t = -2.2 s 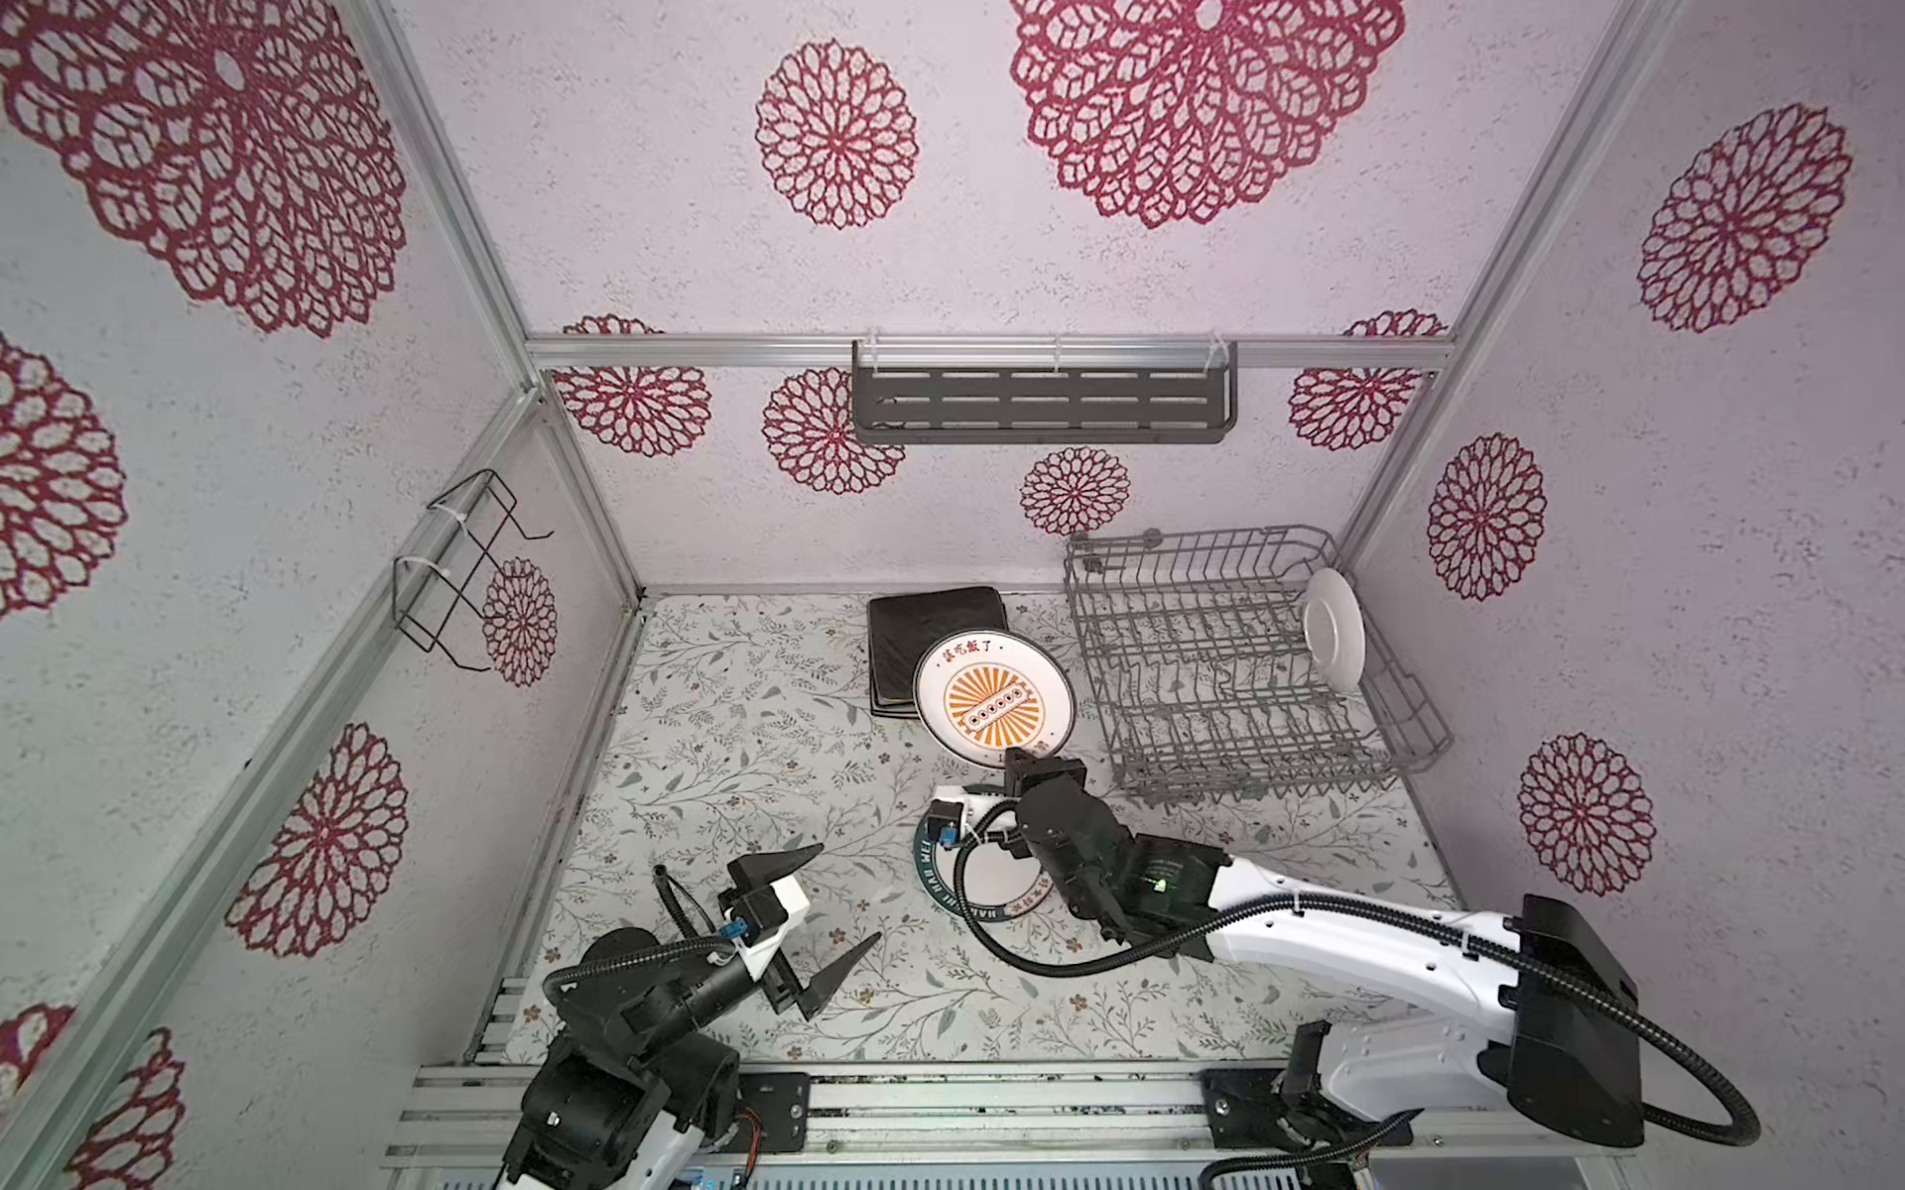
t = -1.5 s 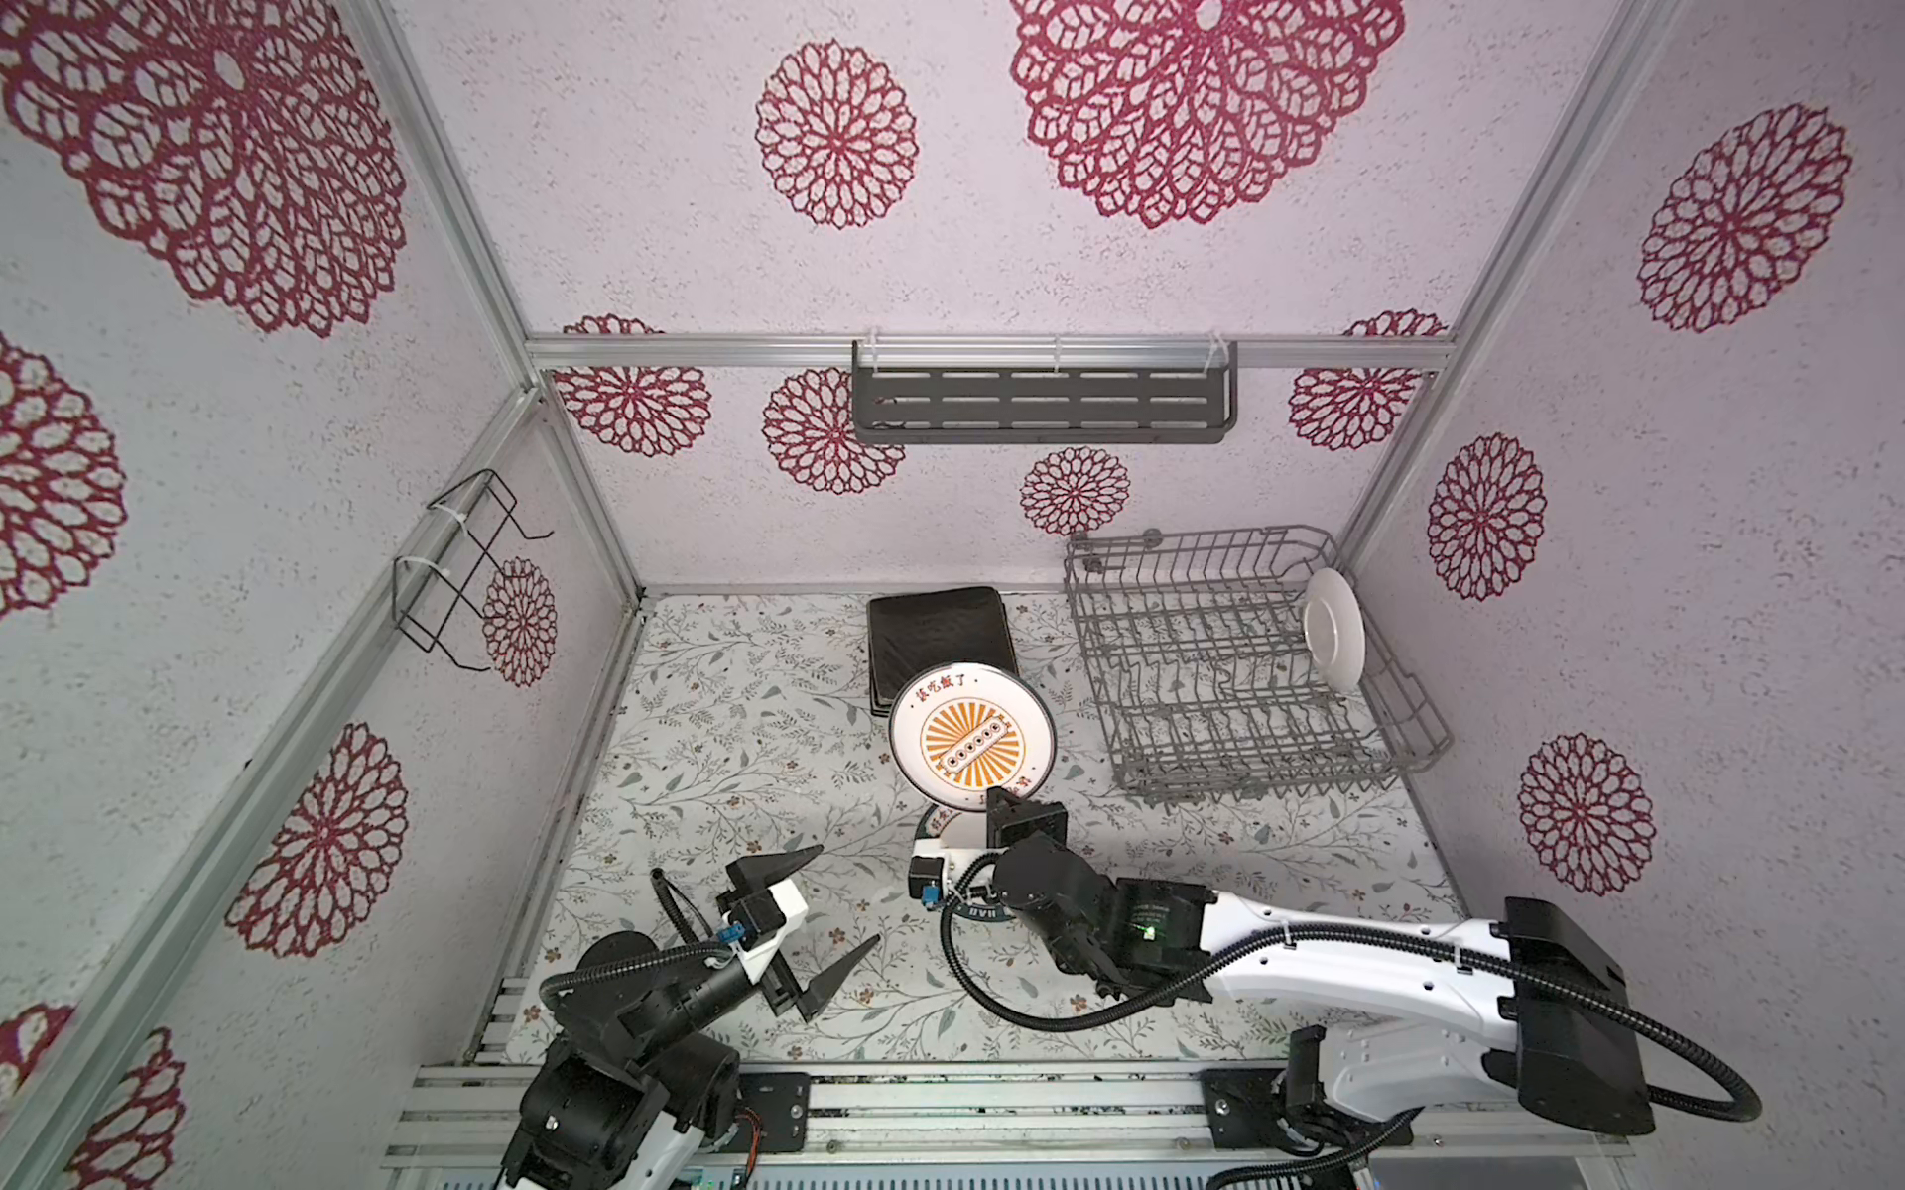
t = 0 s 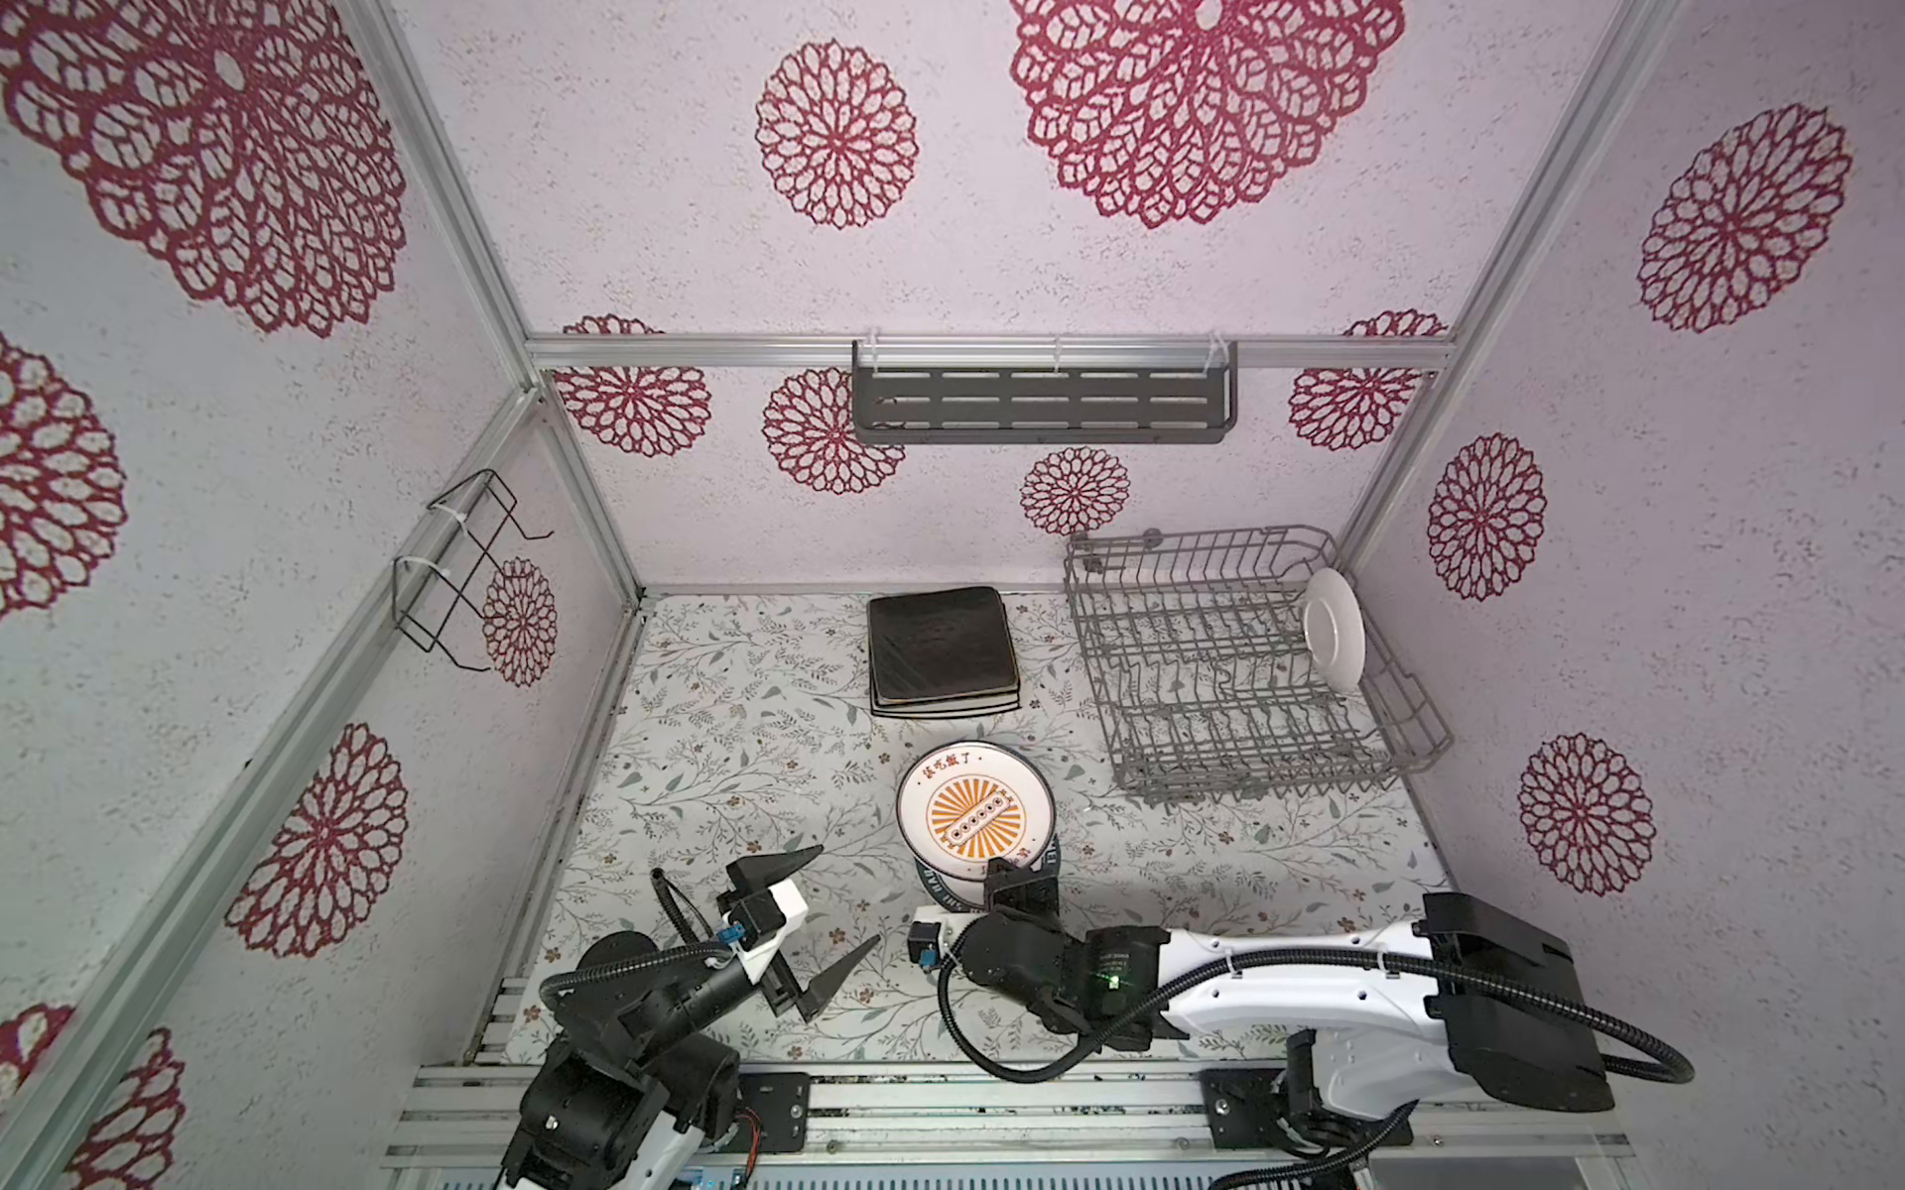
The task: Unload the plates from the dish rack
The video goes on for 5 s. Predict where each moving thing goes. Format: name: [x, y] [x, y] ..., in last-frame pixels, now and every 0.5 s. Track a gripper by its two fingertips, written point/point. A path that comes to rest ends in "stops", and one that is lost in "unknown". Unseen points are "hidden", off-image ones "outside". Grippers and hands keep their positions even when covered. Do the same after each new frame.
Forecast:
white plate with orange sunburst and red characters: [976, 809] [978, 820] [981, 830] [984, 839] stops
robot's right gripper: [996, 867]/[996, 863] [998, 874]/[998, 870] [1000, 882]/[1000, 878] [1008, 891]/[1008, 887] [1003, 899]/[1002, 895] [1001, 898]/[1001, 894] [1002, 903]/[1000, 892] [1008, 911]/[1003, 875] [1013, 912]/[1006, 862] [1017, 923]/[1006, 865] [1064, 796]/[1093, 728]

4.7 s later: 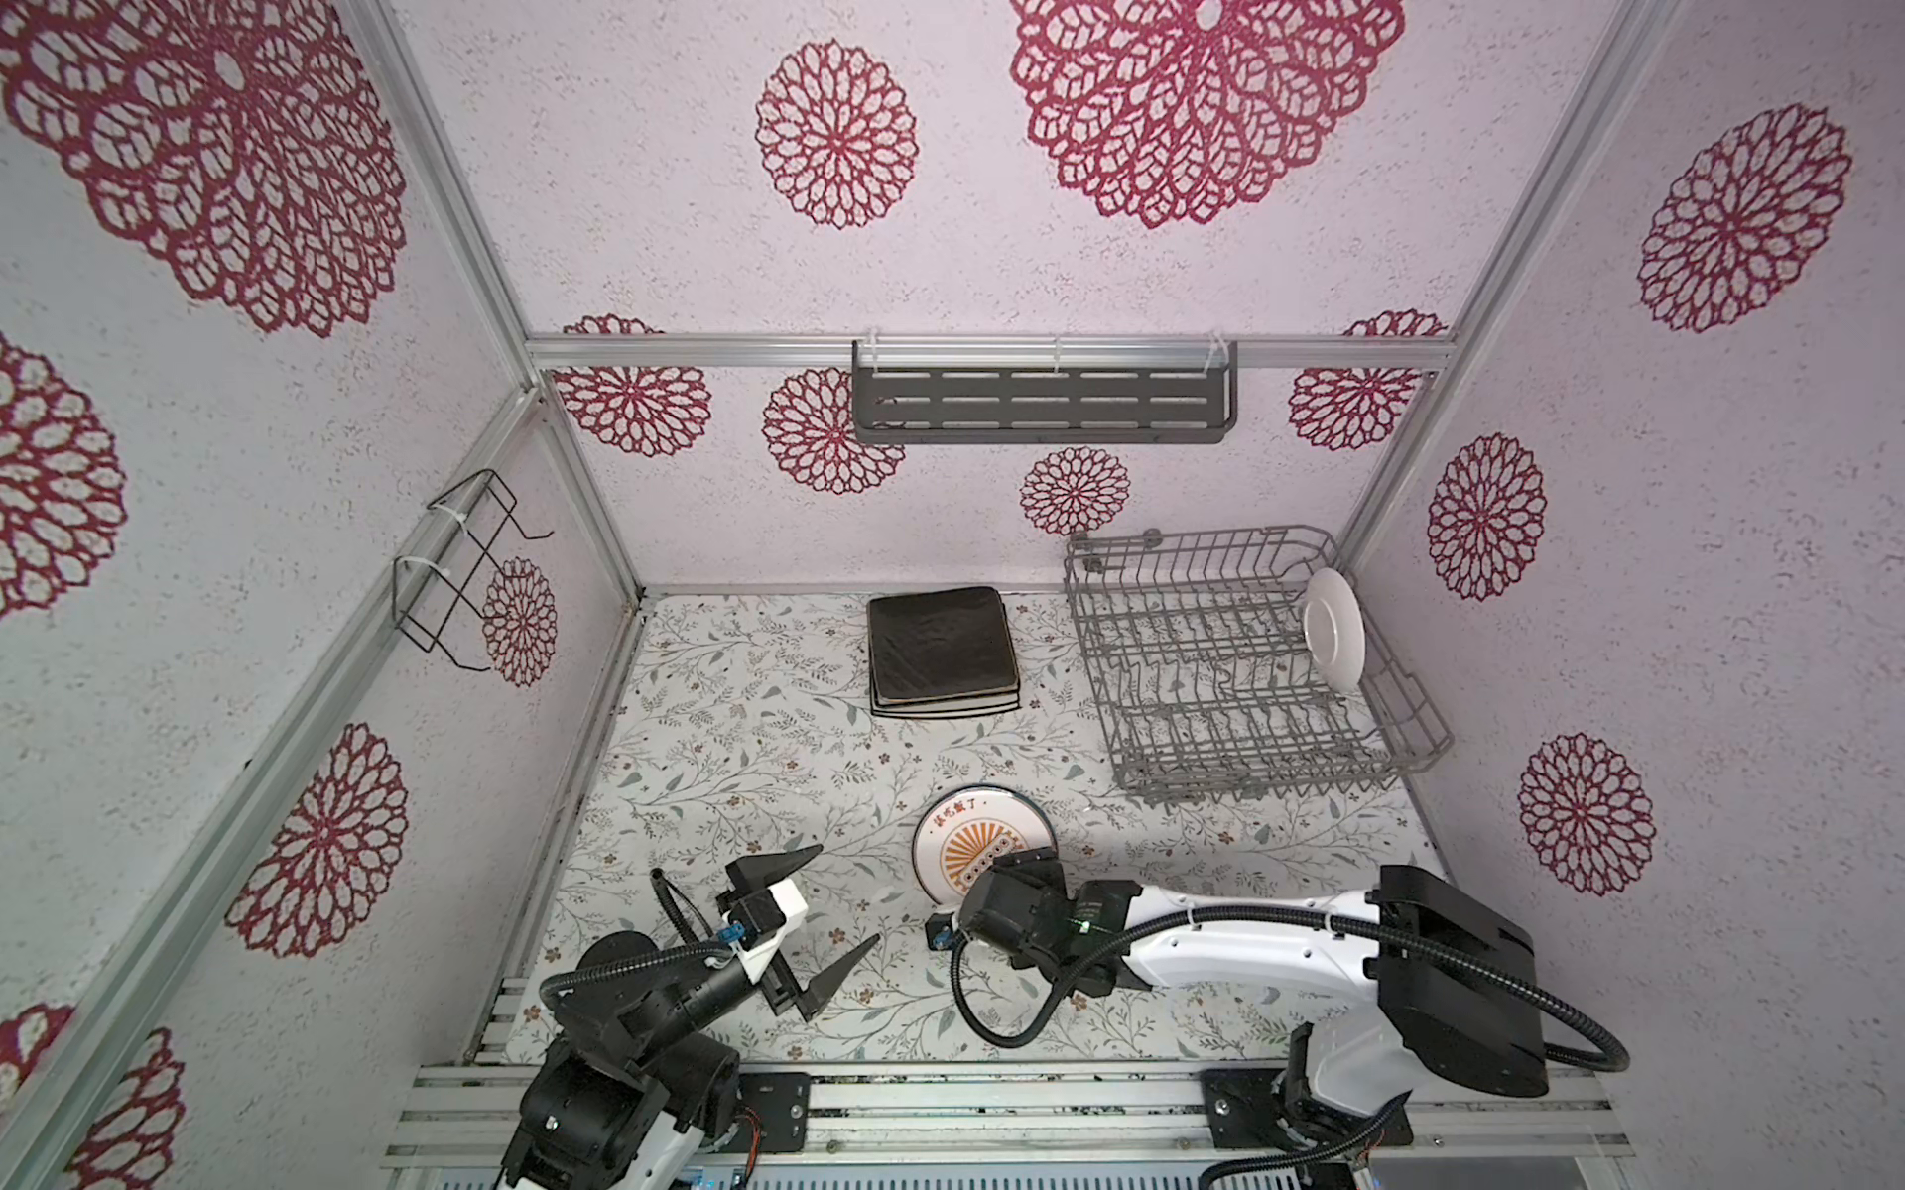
white plate with orange sunburst and dotted rim: [1333, 631] [1333, 631] [1333, 631] [1333, 631] [1334, 631] [1336, 636] [1325, 617] [1221, 553] [1021, 691] [991, 767] [983, 810]
robot's right gripper: [1025, 916]/[1015, 855] [1154, 703]/[1214, 647] [1315, 599]/[1384, 592] [1341, 591]/[1398, 594] [1317, 629]/[1359, 630] [1330, 632]/[1343, 632] [1327, 630]/[1333, 630] [1204, 536]/[1209, 531] [1031, 813]/[1031, 807] [993, 834]/[992, 828] [997, 854]/[996, 849]

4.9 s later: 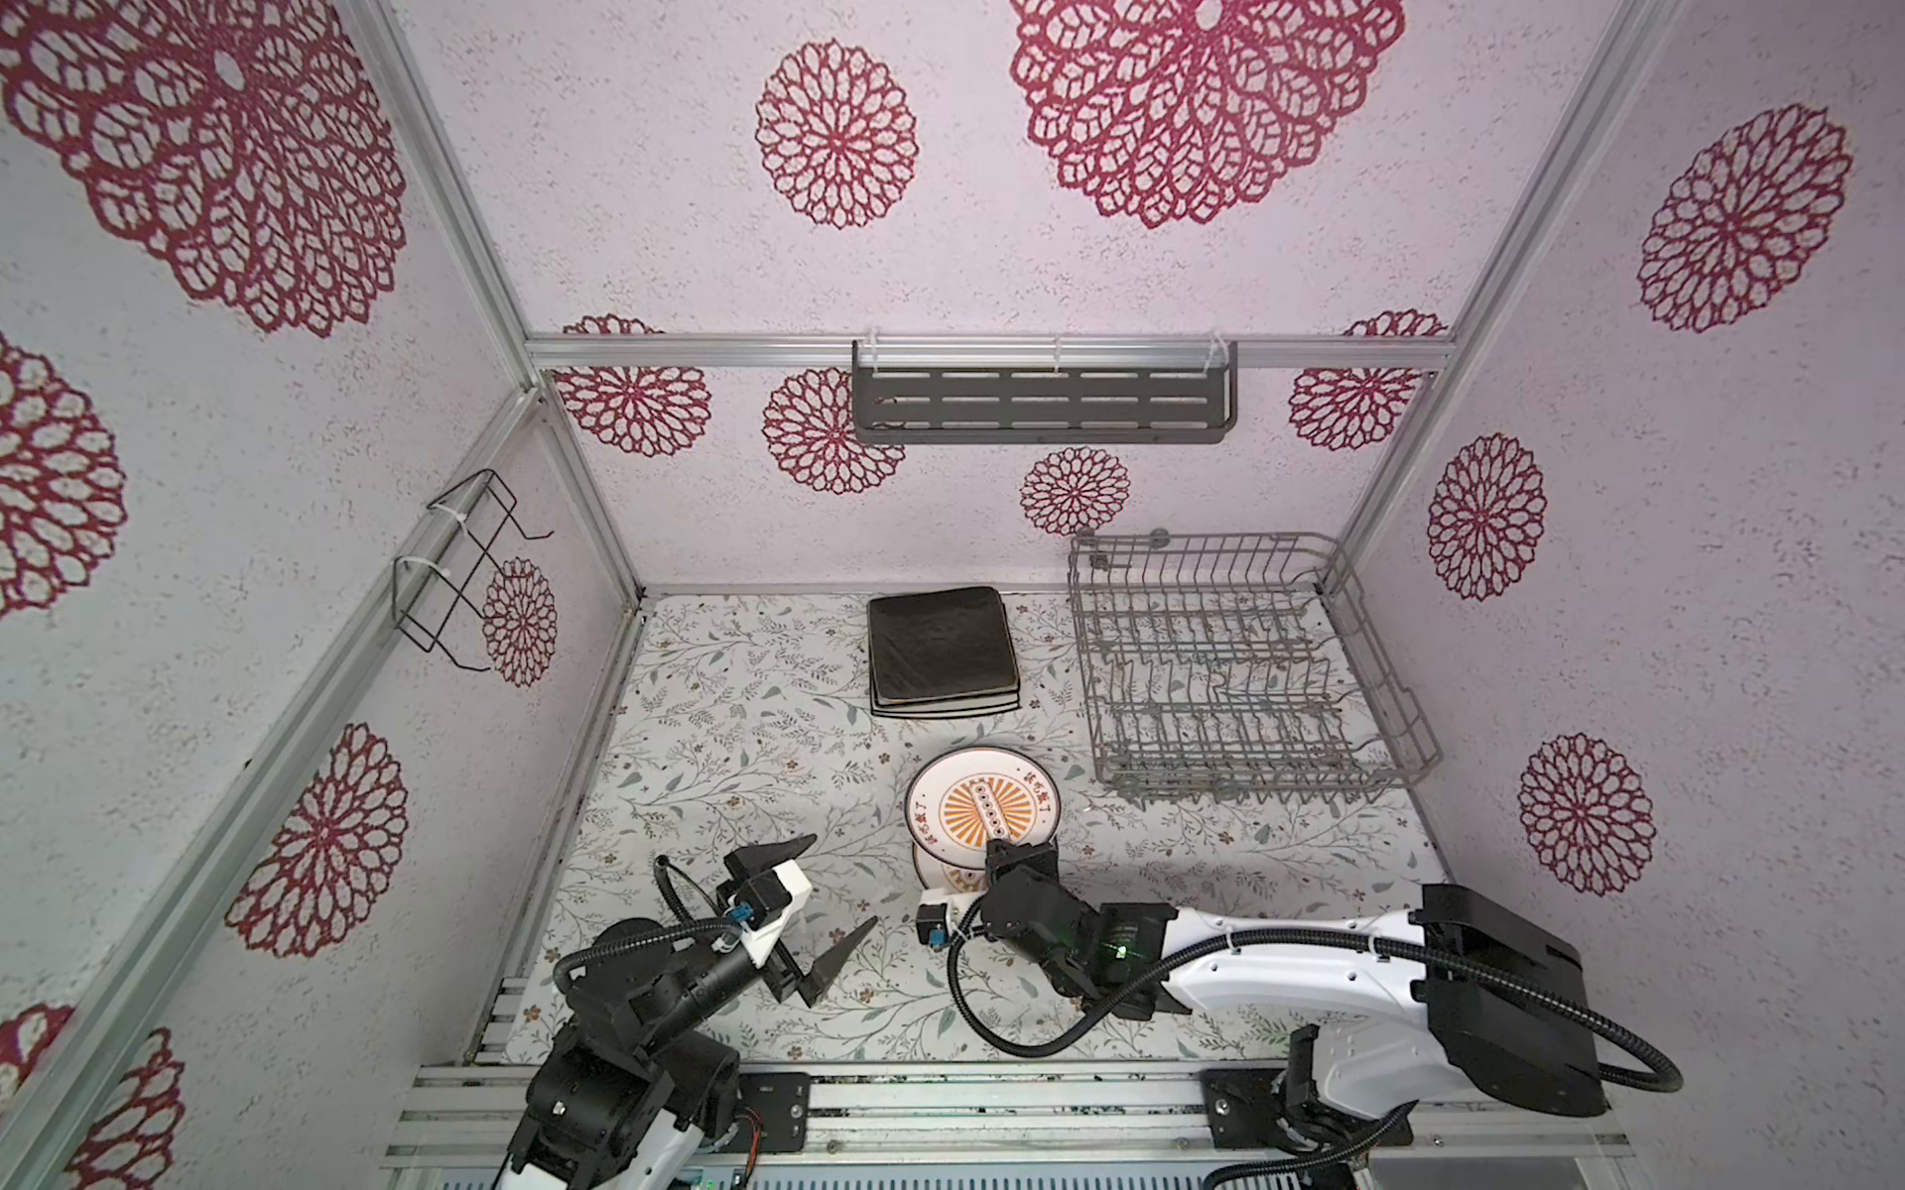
white plate with orange sunburst and dotted rim: [982, 806] [985, 824] [985, 842] stops
robot's left gripper: [818, 839]/[875, 918] [818, 839]/[875, 918] [818, 839]/[875, 918] [818, 839]/[875, 918] [816, 840]/[874, 920] [818, 842]/[875, 923] [818, 842]/[875, 923] [818, 842]/[875, 923] [754, 761]/[836, 790] [639, 760]/[717, 738] [637, 745]/[710, 721]
robot's right gripper: [995, 849]/[994, 843] [997, 865]/[996, 859] [996, 885]/[993, 864] [1003, 908]/[995, 862] [1003, 911]/[993, 858] [1006, 912]/[996, 850] [1007, 915]/[996, 847] [1014, 923]/[1001, 853] [1072, 746]/[1133, 684] [1246, 753]/[1333, 761] [1228, 752]/[1307, 763]

